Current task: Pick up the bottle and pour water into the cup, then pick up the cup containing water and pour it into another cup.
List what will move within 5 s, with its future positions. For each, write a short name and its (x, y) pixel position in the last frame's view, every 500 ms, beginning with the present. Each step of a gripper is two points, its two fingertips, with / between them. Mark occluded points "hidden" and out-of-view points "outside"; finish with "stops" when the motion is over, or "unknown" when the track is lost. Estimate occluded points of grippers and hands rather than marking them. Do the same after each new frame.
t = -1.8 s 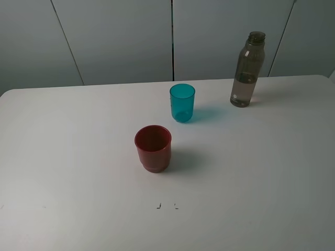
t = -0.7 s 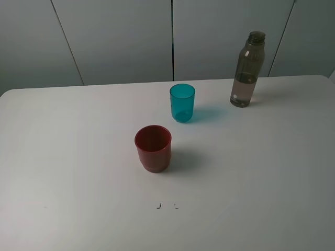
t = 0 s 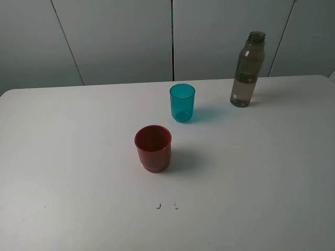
black robot gripper: outside outside outside (268, 101)/(269, 94) (240, 102)/(244, 98) (233, 94)/(240, 89) (231, 86)/(241, 80) (228, 78)/(241, 71) (228, 76)/(241, 68) (229, 75)/(239, 68) (230, 74)/(239, 68)

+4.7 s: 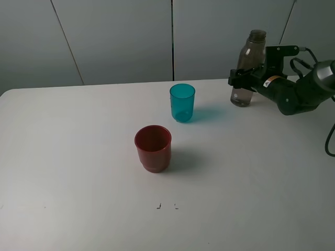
smoky transparent bottle: (249, 70) (248, 69) (231, 61) (223, 54) (220, 50) (217, 55) (214, 59) (213, 61) (212, 61) (212, 61) (212, 59)
black robot gripper: (230, 74)/(239, 68) (230, 74)/(238, 68) (215, 70)/(225, 62) (209, 64)/(220, 54) (208, 61)/(219, 51) (205, 66)/(216, 52) (206, 70)/(212, 51) (208, 71)/(210, 51) (209, 72)/(209, 51) (211, 72)/(208, 51) (212, 70)/(207, 49)

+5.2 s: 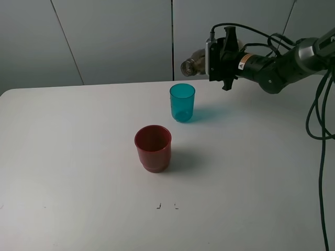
smoky transparent bottle: (213, 58) (213, 57) (214, 57) (214, 53) (215, 51) (215, 50) (215, 49) (213, 52) (212, 56) (222, 57) (234, 58)
black robot gripper: (212, 69)/(207, 48) (214, 69)/(207, 48) (215, 68)/(206, 49) (216, 65)/(206, 46) (217, 63)/(206, 44) (217, 62)/(206, 44) (218, 62)/(206, 44) (211, 64)/(208, 46) (204, 67)/(210, 48) (211, 66)/(218, 52) (219, 65)/(227, 56)

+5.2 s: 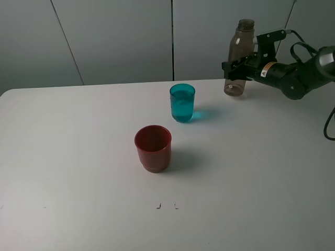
black robot gripper: (222, 65)/(231, 58) (224, 63)/(233, 57) (225, 68)/(234, 62) (223, 71)/(235, 63) (223, 78)/(237, 69) (228, 97)/(241, 89) (220, 117)/(235, 105) (201, 120)/(216, 105) (188, 117)/(202, 101) (183, 116)/(198, 99) (178, 114)/(193, 98)

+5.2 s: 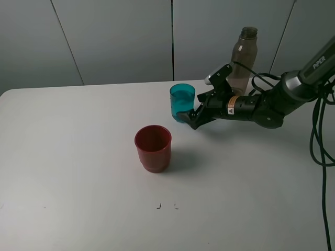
teal translucent cup: (182, 103) (182, 103) (182, 103) (182, 103) (182, 103) (182, 103) (181, 102) (180, 99) (179, 96) (179, 91) (178, 84)
black robot gripper: (176, 114)/(191, 97) (169, 114)/(184, 96) (167, 110)/(183, 93) (165, 109)/(182, 92) (164, 108)/(181, 92) (164, 109)/(181, 93) (166, 105)/(178, 93) (165, 105)/(178, 90) (163, 104)/(178, 87) (163, 101)/(177, 81) (162, 96)/(177, 73)

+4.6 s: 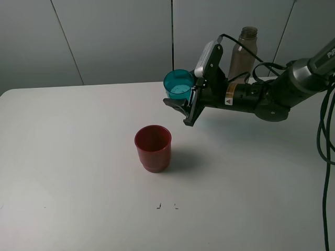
teal translucent cup: (179, 90) (176, 85) (167, 88) (159, 90) stops
black robot gripper: (163, 100)/(177, 79) (160, 97)/(175, 74) (151, 102)/(165, 76) (144, 105)/(157, 77) (144, 106)/(156, 76) (145, 107)/(153, 76) (148, 108)/(150, 75) (151, 108)/(148, 75) (153, 108)/(147, 74) (156, 107)/(146, 74) (157, 107)/(145, 73)

